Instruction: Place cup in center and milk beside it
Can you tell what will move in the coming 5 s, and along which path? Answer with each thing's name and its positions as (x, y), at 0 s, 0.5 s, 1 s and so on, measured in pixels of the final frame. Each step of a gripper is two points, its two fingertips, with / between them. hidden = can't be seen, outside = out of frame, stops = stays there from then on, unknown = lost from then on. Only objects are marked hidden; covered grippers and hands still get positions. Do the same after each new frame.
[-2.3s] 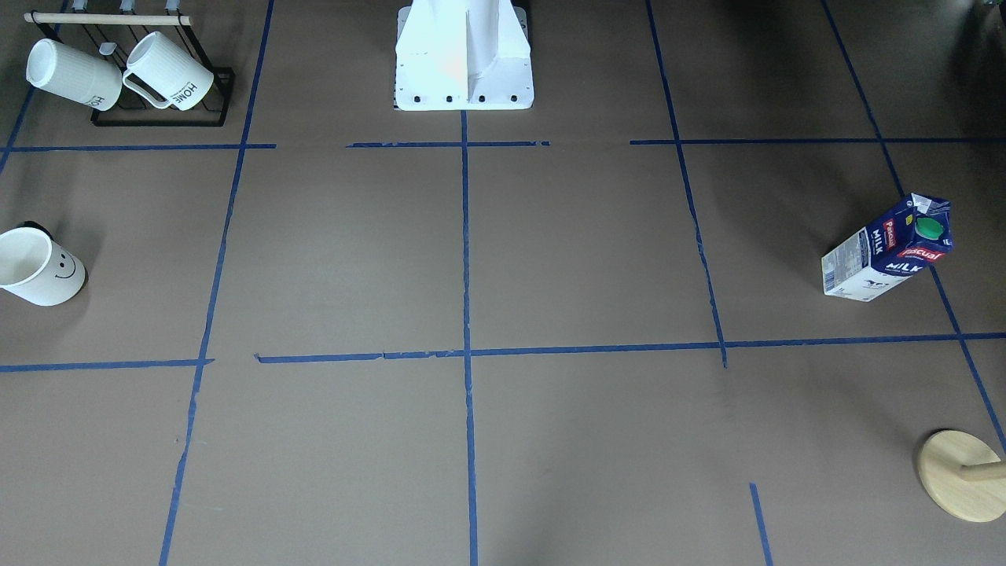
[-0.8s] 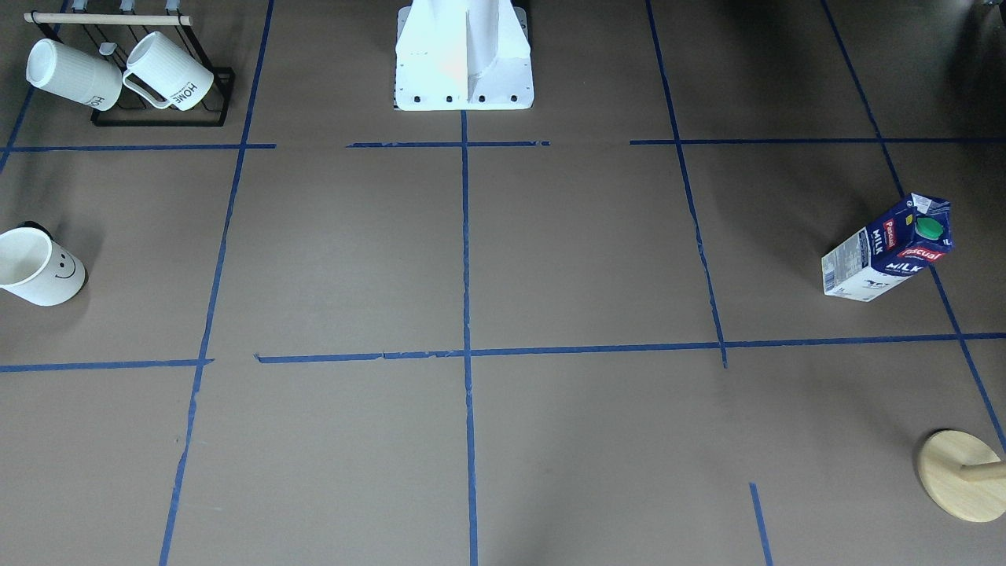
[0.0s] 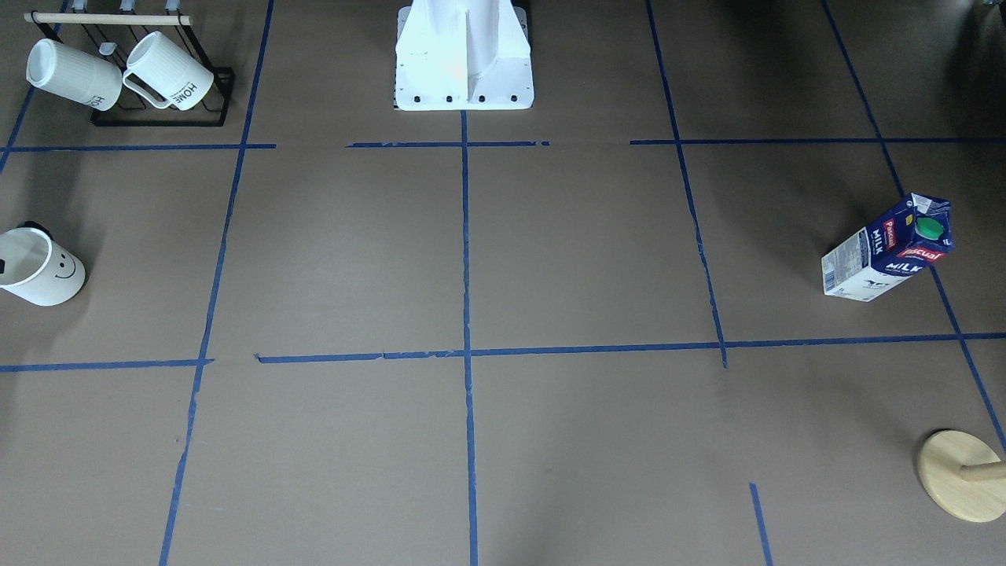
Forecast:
white smiley mug with black handle: (41, 266) (110, 264) (180, 262) (319, 274) (432, 290) (440, 300) (448, 310) stops
robot's left gripper: outside outside outside outside outside outside outside/(1002, 224) outside/(961, 229) (982, 241)/(920, 234) (948, 242)/(888, 233) (926, 245)/(873, 236)
robot's right gripper: (5, 267)/outside (14, 274)/outside (108, 273)/(104, 274) (331, 276)/(327, 277) (413, 297)/(409, 297) (427, 305)/(422, 305) (439, 295)/(392, 297) (299, 274)/(237, 282) (284, 270)/(223, 279) (293, 266)/(232, 276) (298, 264)/(238, 274)

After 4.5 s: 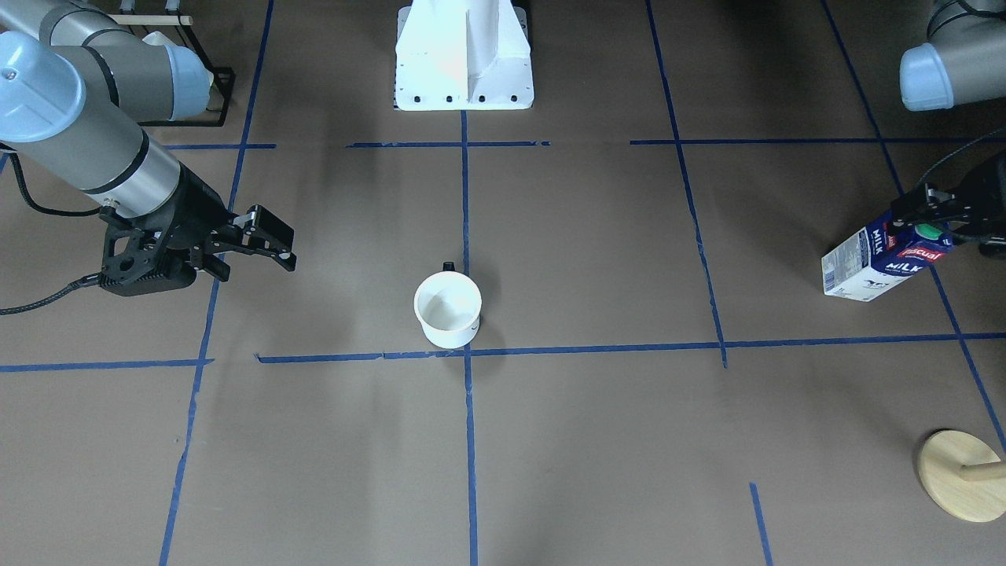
blue and white milk carton: (888, 248) (887, 252) (876, 261) (750, 273) (590, 281) (530, 284) (503, 286) stops
robot's left gripper: (946, 242)/(886, 233) (925, 245)/(873, 237) (913, 249)/(885, 245) (761, 257)/(732, 256) (599, 271)/(571, 269) (543, 273)/(517, 273) (520, 280)/(494, 281) (534, 282)/(483, 283) (675, 244)/(606, 239) (838, 243)/(770, 234) outside/(954, 254)
robot's right gripper: (293, 266)/(233, 276) (298, 264)/(238, 274) (300, 262)/(240, 272) (295, 260)/(235, 271) (287, 260)/(227, 270) (289, 260)/(228, 270) (290, 260)/(230, 270) (291, 260)/(231, 269) (291, 260)/(231, 270) (253, 266)/(191, 275) (14, 275)/outside

